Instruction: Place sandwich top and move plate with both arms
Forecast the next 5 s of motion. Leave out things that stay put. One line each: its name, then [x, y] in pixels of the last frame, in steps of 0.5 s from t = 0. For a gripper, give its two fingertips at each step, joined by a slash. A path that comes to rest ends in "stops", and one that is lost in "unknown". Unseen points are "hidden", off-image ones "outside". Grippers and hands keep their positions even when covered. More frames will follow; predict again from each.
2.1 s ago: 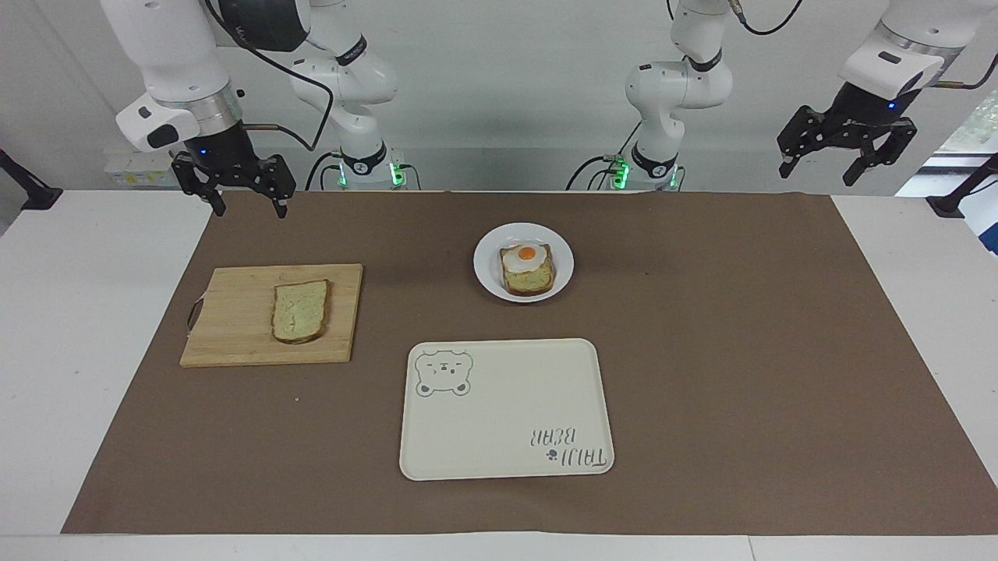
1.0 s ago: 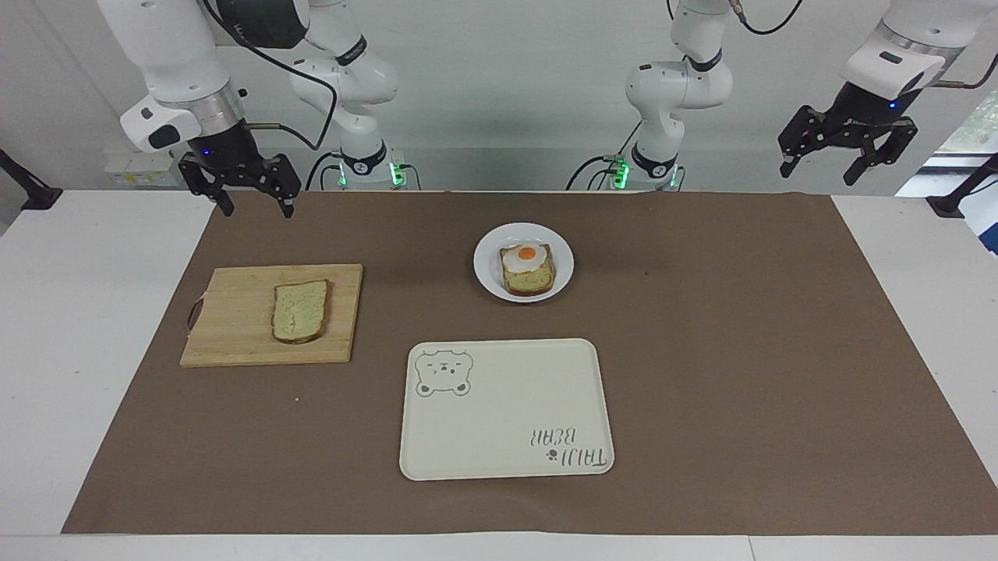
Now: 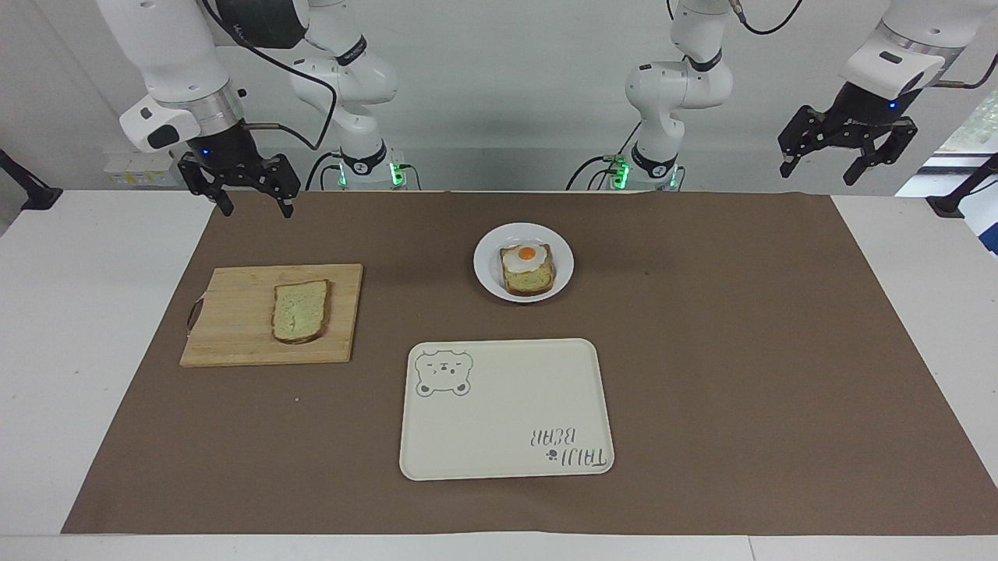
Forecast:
robot's left gripper: [787, 173]/[846, 180] [788, 173]/[847, 179] [783, 172]/[842, 178] [764, 173]/[820, 184] [694, 181]/[735, 207] [627, 215]/[657, 243] [585, 230]/[609, 257] [575, 240]/[591, 260] [574, 251]/[589, 267] [585, 261]/[601, 274] [583, 261]/[599, 274]
robot's right gripper: [228, 212]/[283, 214] [221, 212]/[276, 216] [225, 221]/[279, 224] [228, 241]/[281, 244] [234, 283]/[284, 286] [242, 303]/[286, 303] [247, 304]/[275, 302] [266, 306]/[287, 304] [276, 306]/[282, 306] [274, 299]/[277, 298] [296, 291]/[299, 290]

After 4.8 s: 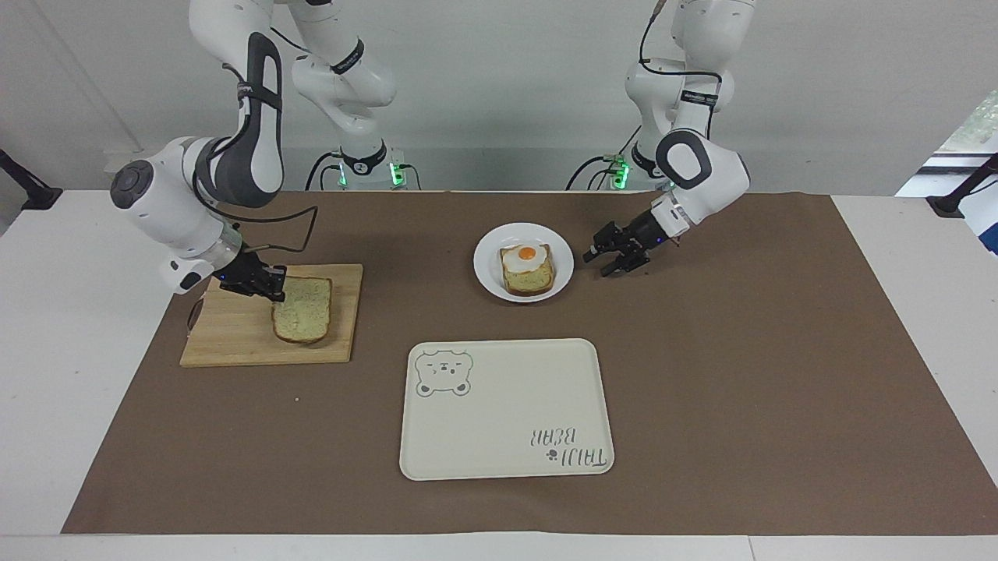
plain bread slice: [302, 309] [323, 302] [435, 280] [477, 272] [513, 266] [527, 259] [524, 259] [521, 259] [518, 258] [524, 279] [526, 323]
white round plate: [524, 262] [524, 262] [524, 262] [524, 262] [524, 262] [524, 262] [523, 262] [520, 262] [518, 261] [522, 283] [524, 328]
bread slice with fried egg: [527, 268] [527, 268] [527, 268] [527, 268] [527, 268] [527, 268] [526, 268] [524, 268] [521, 267] [526, 290] [529, 334]
robot's left gripper: [583, 261]/[599, 274] [581, 260]/[597, 273] [587, 262]/[602, 274] [587, 262]/[603, 275] [587, 262]/[602, 274] [582, 260]/[597, 273] [568, 263]/[580, 273] [558, 263]/[567, 271] [554, 261]/[555, 262] [567, 284]/[568, 285] [567, 341]/[568, 342]
robot's right gripper: [287, 295]/[290, 295] [337, 284]/[340, 283] [426, 272]/[429, 271] [491, 265]/[494, 264] [507, 257]/[509, 256] [497, 254]/[514, 249] [476, 253]/[512, 239] [404, 256]/[446, 243] [306, 256]/[358, 251] [237, 219]/[293, 219] [226, 211]/[284, 212]

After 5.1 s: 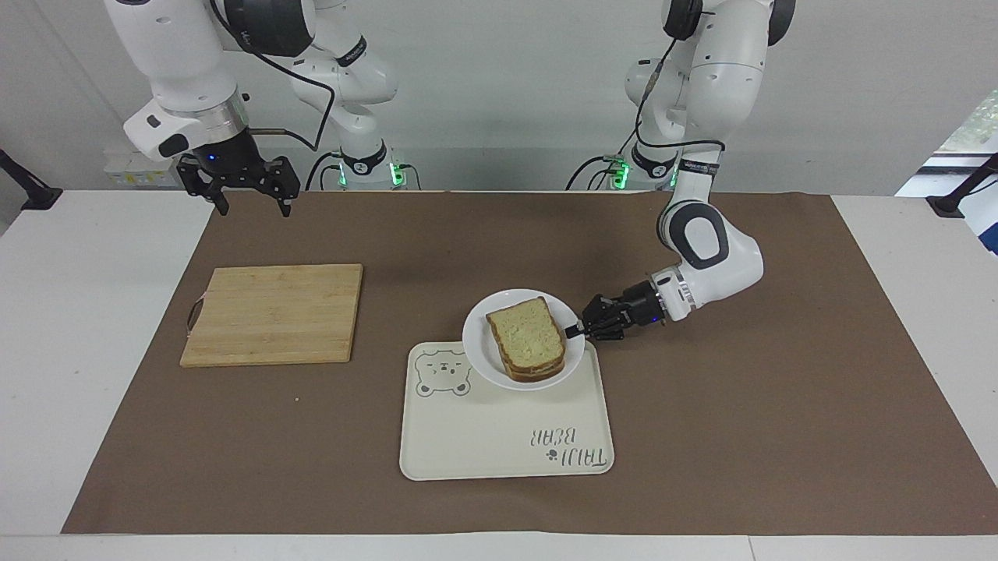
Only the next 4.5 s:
plain bread slice: [526, 335] [516, 354] [499, 375] stops
white round plate: [524, 340] [515, 357] [499, 379] stops
bread slice with fried egg: [529, 346] [519, 365] [502, 386] stops
robot's left gripper: [566, 356]/[567, 356] [554, 384]/[555, 384] [542, 376]/[543, 377] [551, 375]/[566, 383] [631, 366]/[670, 385] [755, 269]/[812, 288] [796, 211]/[858, 226] [797, 204]/[858, 217] [786, 182]/[845, 194] [782, 172]/[840, 182]

